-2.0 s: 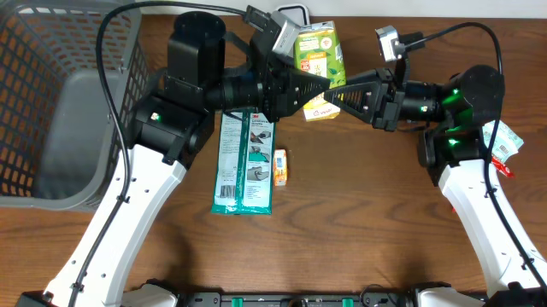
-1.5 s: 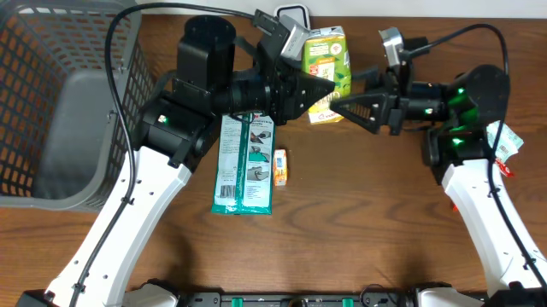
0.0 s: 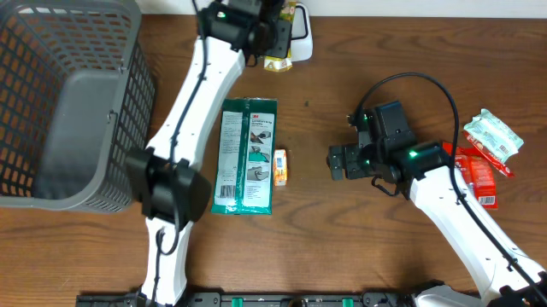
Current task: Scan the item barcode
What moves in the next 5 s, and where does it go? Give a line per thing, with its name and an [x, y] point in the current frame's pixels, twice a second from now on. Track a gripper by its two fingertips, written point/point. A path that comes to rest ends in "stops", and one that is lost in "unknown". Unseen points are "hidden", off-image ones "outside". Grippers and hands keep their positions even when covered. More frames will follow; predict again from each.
green and yellow drink carton: [280, 36] [286, 30] hidden hidden hidden [311, 64] [368, 110] [400, 153] [398, 157] [403, 157] [408, 158]
robot's left gripper: [282, 22]/[295, 25] [285, 18]/[296, 21] [279, 16]/[290, 20] [283, 10]/[292, 18] [278, 26]/[287, 33] [314, 52]/[325, 55] [381, 103]/[391, 105] [402, 130]/[427, 142] [325, 63]/[357, 69] [247, 65]/[252, 65] [243, 77]/[253, 77]
robot's right gripper: [329, 160]/[368, 155] [330, 160]/[370, 155] [330, 160]/[370, 155] [330, 160]/[370, 155] [330, 160]/[370, 155] [335, 158]/[375, 154] [419, 132]/[461, 146] [415, 135]/[457, 149] [402, 141]/[423, 146] [368, 153]/[368, 153] [388, 151]/[388, 151]

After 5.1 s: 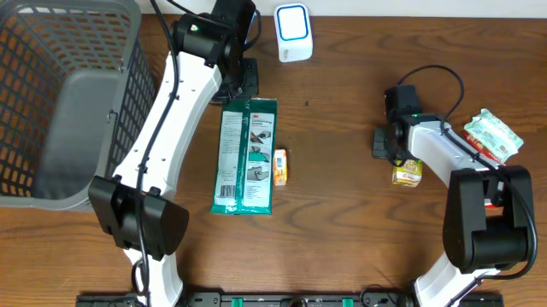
green and yellow drink carton: [409, 158] [442, 165] [457, 168] [461, 169] stops
red snack pouch: [472, 177] [483, 181] [490, 184] [493, 186] stops
thin red sachet: [489, 155] hidden hidden hidden [515, 165] stops
robot's left gripper: [243, 79]/[253, 79] [244, 78]/[253, 78] [236, 89]/[254, 89] [227, 90]/[257, 90] [178, 83]/[214, 76] stops
robot's right gripper: [391, 150]/[391, 150] [417, 159]/[417, 159] [426, 159]/[435, 161] [351, 152]/[367, 155] [308, 159]/[329, 158] [274, 159]/[299, 152] [271, 160]/[297, 151] [271, 163]/[296, 154] [295, 159]/[320, 152] [279, 165]/[295, 159] [269, 179]/[275, 176]

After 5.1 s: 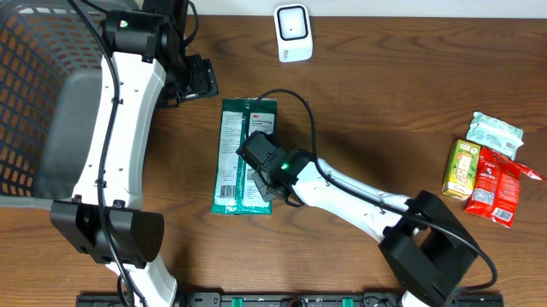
robot's right gripper: [274, 180]/[274, 179] [290, 183]/[290, 183] [307, 176]/[308, 176] [300, 173]/[309, 164] [300, 171]/[309, 161] [301, 175]/[310, 166] [300, 173]/[310, 163] [302, 171]/[311, 162] [302, 177]/[313, 166] stops

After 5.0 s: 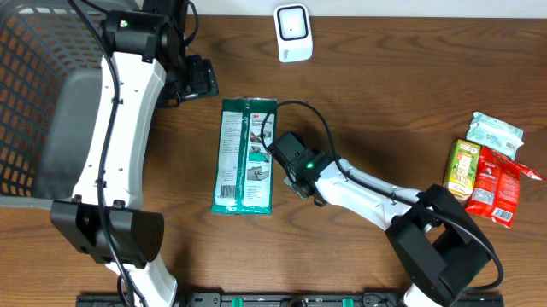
small orange pack: hidden hidden hidden hidden [301, 100] [288, 16] [304, 2] [296, 14] [298, 17] [322, 35] [378, 79]
robot's right gripper: [305, 175]/[311, 169] [306, 175]/[311, 170] [309, 174]/[310, 172] [312, 176]/[312, 176] [323, 107]/[323, 107] [288, 14]/[288, 14] outside [299, 16]/[299, 16] [299, 22]/[299, 22] [325, 29]/[325, 29] [388, 83]/[388, 83]

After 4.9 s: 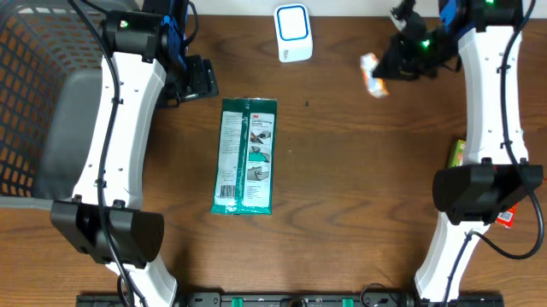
small orange pack: [373, 75] [398, 95] [423, 115] [447, 135] [447, 135] hidden hidden [447, 135] stops
robot's left gripper: [176, 84]/[216, 76] [176, 84]/[216, 76] [176, 84]/[216, 76] [176, 84]/[216, 76] [176, 84]/[216, 76] [205, 102]/[207, 102] [215, 131]/[217, 131] [218, 153]/[220, 152] [221, 152]/[223, 152] [228, 157]/[229, 156] [231, 158]/[233, 158]
robot's right gripper: [378, 76]/[378, 76] [417, 116]/[417, 116] [427, 132]/[445, 135] [418, 122]/[448, 127] [368, 110]/[393, 116] [335, 128]/[350, 132] [303, 151]/[319, 154] [269, 163]/[286, 166] [257, 169]/[271, 172] [256, 167]/[266, 169] [246, 175]/[255, 175]

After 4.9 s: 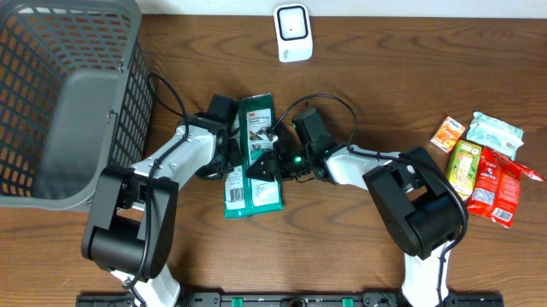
flat green 3M packet: [250, 156] [255, 157] [268, 148] [287, 130] [288, 94] [263, 44] [251, 15] [249, 8] [246, 11] [244, 16] [256, 12]
robot's left gripper: [231, 158]/[233, 158] [231, 158]/[233, 158] [218, 134]/[228, 131] [187, 135]/[203, 130] [171, 138]/[205, 126] stops
robot's right gripper: [246, 175]/[256, 175] [251, 174]/[251, 174] [279, 165]/[279, 165] [306, 163]/[306, 163] [320, 129]/[320, 129] [309, 64]/[309, 64] [282, 24]/[282, 24] [270, 10]/[270, 10] [271, 13]/[271, 13] [270, 18]/[270, 18] [274, 11]/[274, 11]

